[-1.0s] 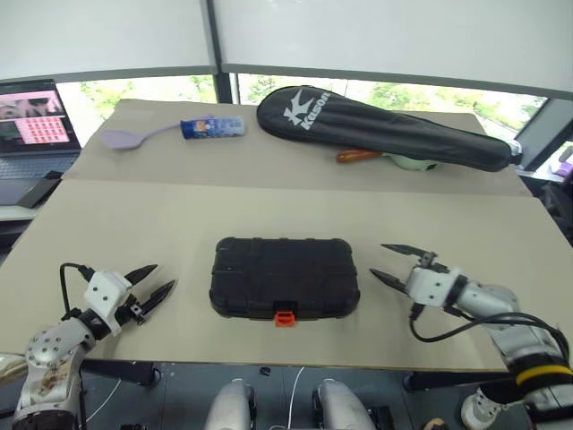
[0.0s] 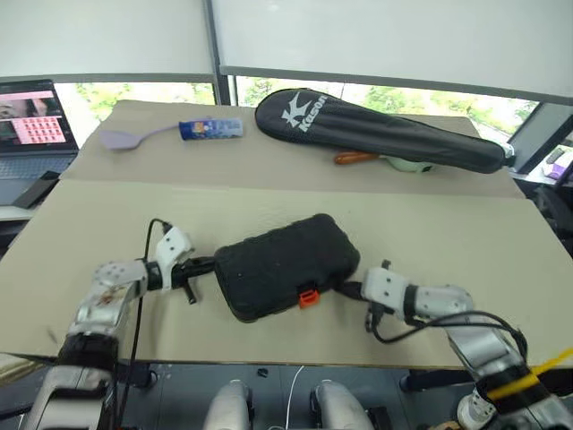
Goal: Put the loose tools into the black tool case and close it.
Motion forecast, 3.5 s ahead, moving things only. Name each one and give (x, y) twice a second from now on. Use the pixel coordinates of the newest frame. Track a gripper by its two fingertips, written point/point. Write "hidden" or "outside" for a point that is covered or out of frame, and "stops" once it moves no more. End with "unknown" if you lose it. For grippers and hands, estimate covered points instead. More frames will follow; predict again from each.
left gripper: (218, 259)/(218, 264) (216, 249)/(215, 252) (269, 240)/(270, 243) (287, 242)/(288, 245) (291, 246)/(293, 248) (280, 245)/(283, 251) (261, 243)/(266, 254) (220, 242)/(235, 262)
right gripper: (334, 284)/(332, 287) (353, 271)/(352, 274) (339, 283)/(338, 285) (330, 283)/(330, 285) (325, 281)/(324, 283) (330, 276)/(327, 282) (343, 270)/(336, 283) (365, 262)/(352, 284)

